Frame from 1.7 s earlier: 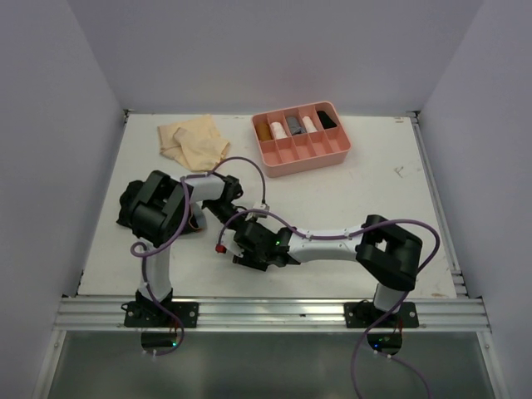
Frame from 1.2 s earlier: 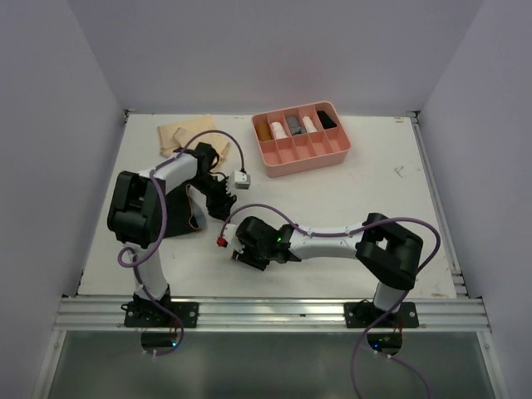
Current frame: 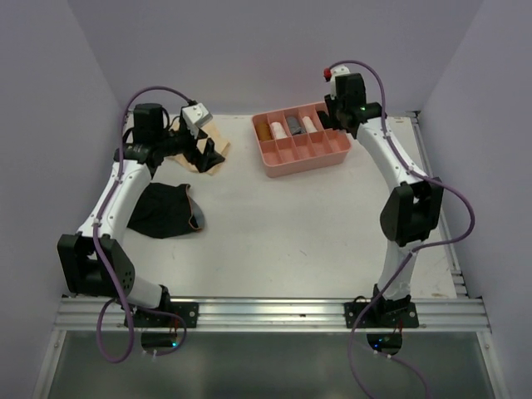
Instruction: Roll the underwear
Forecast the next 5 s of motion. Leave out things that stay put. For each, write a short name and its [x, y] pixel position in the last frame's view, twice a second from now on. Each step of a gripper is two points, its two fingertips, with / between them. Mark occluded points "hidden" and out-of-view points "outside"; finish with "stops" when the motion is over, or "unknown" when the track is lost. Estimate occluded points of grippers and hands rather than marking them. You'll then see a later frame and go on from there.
black underwear with orange trim: [163, 210] [163, 210] [163, 210] [163, 210] [163, 210] [163, 210] [163, 210] [166, 212] [173, 218] [181, 224] [224, 236]
robot's left gripper: [209, 136]/[224, 158] [206, 145]/[222, 165] [204, 146]/[221, 166] [204, 147]/[221, 167] [205, 152]/[221, 170] [205, 152]/[221, 171] [205, 152]/[221, 170] [199, 140]/[219, 159] [184, 208]/[196, 227] [193, 230]/[194, 233] [254, 249]/[253, 249]
robot's right gripper: [339, 121]/[347, 118] [343, 132]/[351, 129] [336, 143]/[343, 140] [336, 144]/[343, 142] [336, 147]/[343, 146] [335, 147]/[345, 145] [335, 143]/[348, 141] [320, 118]/[348, 108] [281, 203]/[303, 196] [287, 202]/[311, 196] [318, 194]/[342, 193]

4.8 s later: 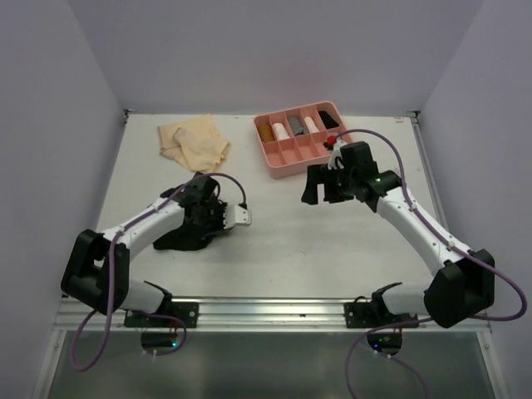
black underwear with orange trim: [185, 228] [270, 246] [280, 254] [274, 258] [274, 258] [270, 255] [267, 253] [267, 253] [266, 252] stops
robot's left gripper: [223, 233]/[223, 233] [266, 224]/[266, 224] [239, 211]/[243, 216] [224, 198]/[231, 209] [239, 208]/[245, 219] [231, 214]/[231, 214] [226, 217]/[226, 217] stops
robot's right gripper: [303, 198]/[326, 195] [319, 195]/[342, 194] [317, 199]/[327, 198] [263, 242]/[273, 236] [267, 266]/[272, 263] [280, 238]/[282, 237] [252, 267]/[257, 259] [248, 273]/[253, 263] [257, 260]/[257, 260] [286, 229]/[286, 229] [286, 231]/[291, 229]

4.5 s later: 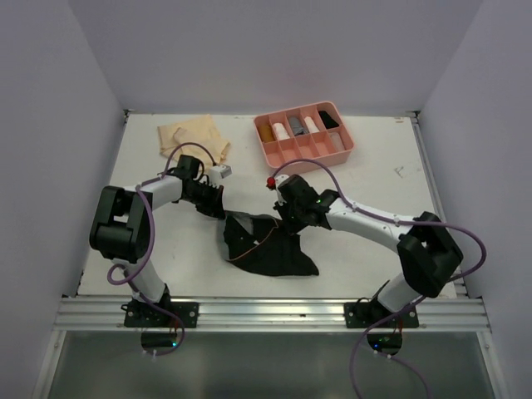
black underwear with orange trim: [266, 246] [266, 247] [266, 249] [266, 248] [265, 247] [263, 232] [261, 213] [266, 217] [266, 222] [264, 227] [264, 227]
robot's left gripper: [225, 216]/[225, 216] [225, 217]/[225, 217] [225, 217]/[225, 217] [225, 217]/[225, 217] [225, 217]/[226, 217] [224, 217]/[224, 217] [217, 187]/[217, 187] [213, 169]/[213, 169] [241, 247]/[240, 262] [224, 189]/[231, 199] [224, 190]/[231, 199]
robot's right gripper: [286, 229]/[286, 229] [286, 231]/[291, 229] [266, 244]/[273, 240] [271, 250]/[278, 245] [275, 248]/[275, 248] [274, 230]/[274, 230] [308, 204]/[308, 204] [317, 183]/[317, 183] [312, 230]/[325, 226] [286, 254]/[300, 249] [288, 249]/[294, 247]

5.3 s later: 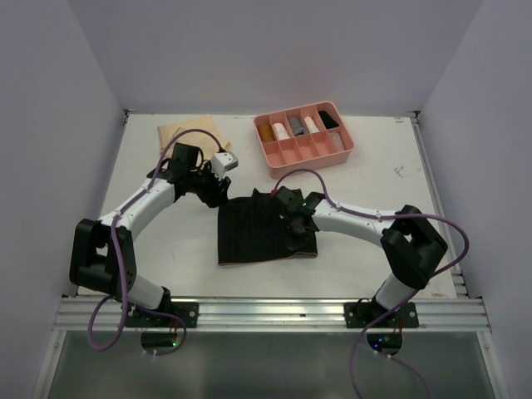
black underwear with orange trim: [264, 227] [264, 227] [264, 227] [252, 224] [269, 223] [285, 222] [298, 224] [299, 225] [296, 221] [284, 210] [272, 199]
robot's left gripper: [220, 192]/[228, 201] [219, 192]/[226, 201] [218, 193]/[225, 202] [215, 199]/[223, 210] [218, 215]/[223, 229] [245, 235]/[241, 254] [254, 249]/[250, 261] [266, 258]/[259, 270] [276, 254]/[272, 259] [258, 236]/[258, 236] [226, 182]/[226, 182]
robot's right gripper: [292, 248]/[292, 248] [288, 243]/[298, 238] [298, 250]/[298, 250] [279, 207]/[279, 207] [315, 203]/[315, 203] [330, 221]/[330, 221] [350, 237]/[350, 237] [351, 240]/[351, 240] [351, 239]/[351, 239] [345, 230]/[345, 230] [318, 177]/[318, 177]

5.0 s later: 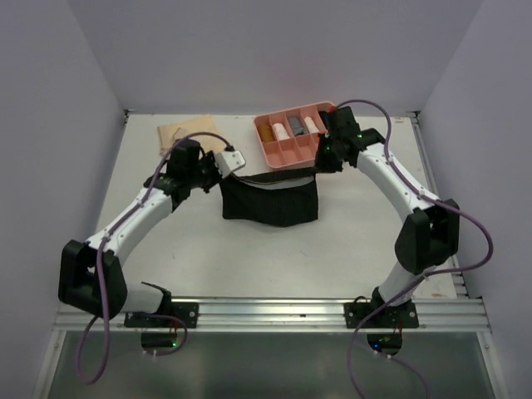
black underwear with orange trim: [271, 198] [265, 205] [259, 213] [255, 221] [258, 229] [252, 237] [251, 237] [262, 239] [263, 239] [262, 241] [262, 244]
robot's left gripper: [222, 173]/[222, 173] [208, 177]/[208, 177] [206, 223]/[205, 240] [219, 210]/[220, 214] [235, 260]/[234, 265] [262, 220]/[263, 227] [232, 235]/[234, 240] [250, 254]/[250, 261] [229, 177]/[234, 185] [228, 190]/[233, 195] [247, 194]/[251, 198]
robot's right gripper: [315, 169]/[315, 169] [311, 168]/[311, 168] [309, 222]/[311, 223] [296, 231]/[297, 231] [298, 213]/[299, 213] [301, 199]/[303, 199] [300, 225]/[303, 225] [293, 193]/[295, 193] [286, 167]/[295, 167] [291, 210]/[294, 210] [297, 237]/[297, 237]

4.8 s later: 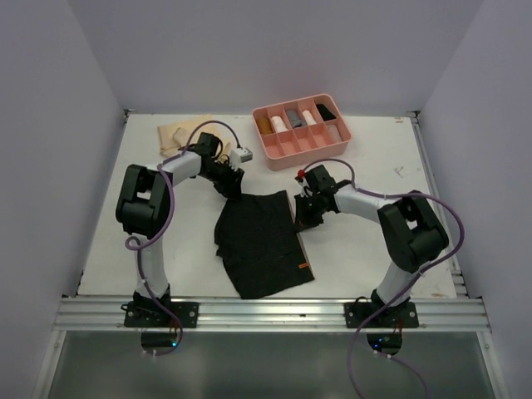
black underwear with orange trim: [262, 244] [263, 244] [263, 244] [263, 244] [264, 243] [265, 241] [268, 226] [271, 206] [276, 216] [277, 230] [277, 230]
robot's left gripper: [239, 195]/[242, 199] [242, 188]/[247, 194] [236, 181]/[241, 187] [237, 183]/[242, 190] [240, 188]/[243, 191] [243, 189]/[243, 189] [247, 167]/[247, 167] [247, 150]/[247, 150] [239, 216]/[239, 216] [239, 237]/[239, 249] [242, 226]/[242, 239]
robot's right gripper: [294, 230]/[295, 230] [292, 207]/[300, 207] [288, 190]/[298, 187] [289, 198]/[298, 194] [292, 199]/[297, 197] [298, 196]/[298, 196] [301, 176]/[301, 176] [306, 158]/[306, 158] [314, 195]/[314, 195] [310, 229]/[316, 224] [309, 233]/[318, 231]

